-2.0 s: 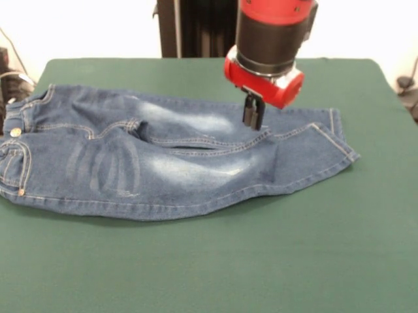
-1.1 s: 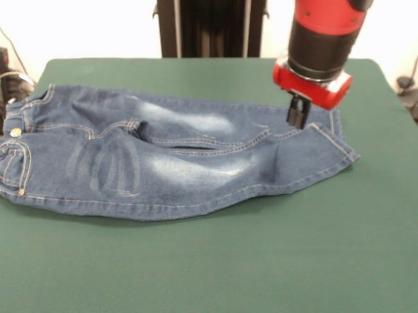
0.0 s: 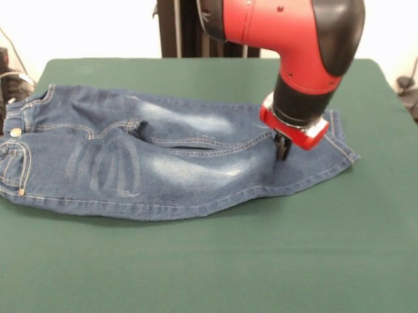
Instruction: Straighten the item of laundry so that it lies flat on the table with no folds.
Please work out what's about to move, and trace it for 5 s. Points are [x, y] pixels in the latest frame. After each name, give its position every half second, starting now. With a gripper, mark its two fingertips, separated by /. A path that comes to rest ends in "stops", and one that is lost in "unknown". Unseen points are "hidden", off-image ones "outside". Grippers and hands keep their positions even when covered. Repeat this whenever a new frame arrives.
gripper: [276, 158]/[276, 158] [276, 158]/[276, 158] [277, 158]/[277, 158] [281, 162]/[281, 162] [326, 178]/[326, 178] [358, 170]/[358, 170] [334, 167]/[334, 167] [308, 165]/[308, 165] [309, 168]/[309, 168] [309, 177]/[309, 177] [309, 177]/[309, 177]

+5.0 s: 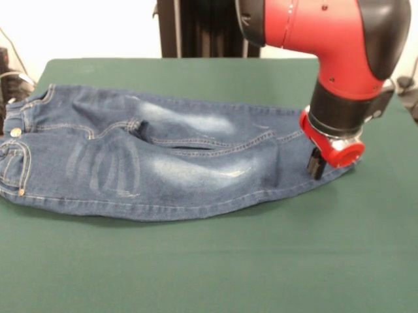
blue denim jeans: [172, 154] [174, 154] [176, 154] [179, 154] [183, 155] [187, 155] stops
gripper: [309, 177]/[309, 177] [312, 178]/[312, 178] [317, 181]/[317, 181] [323, 188]/[323, 188] [332, 197]/[332, 197] [352, 202]/[352, 202] [387, 202]/[387, 202] [371, 179]/[371, 179] [304, 163]/[304, 163] [269, 180]/[269, 180] [281, 169]/[281, 169]

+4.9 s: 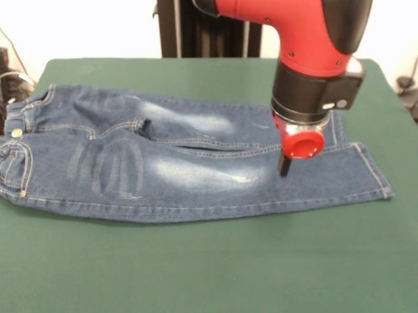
gripper: [277, 172]/[277, 172] [288, 164]/[288, 164] [289, 168]/[289, 168] [295, 173]/[295, 173] [312, 178]/[312, 178] [321, 171]/[321, 171] [323, 166]/[323, 166] [300, 151]/[300, 151] [270, 132]/[270, 132] [260, 127]/[260, 127] [278, 134]/[278, 134]

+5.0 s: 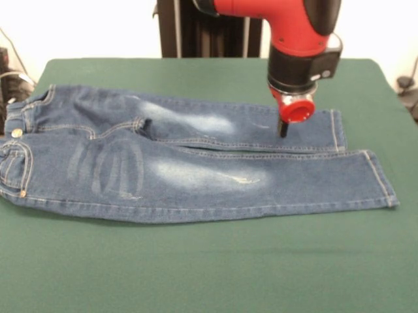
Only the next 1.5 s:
gripper: [278, 134]/[278, 134] [284, 137]/[284, 137] [309, 137]/[309, 137] [372, 115]/[372, 115]

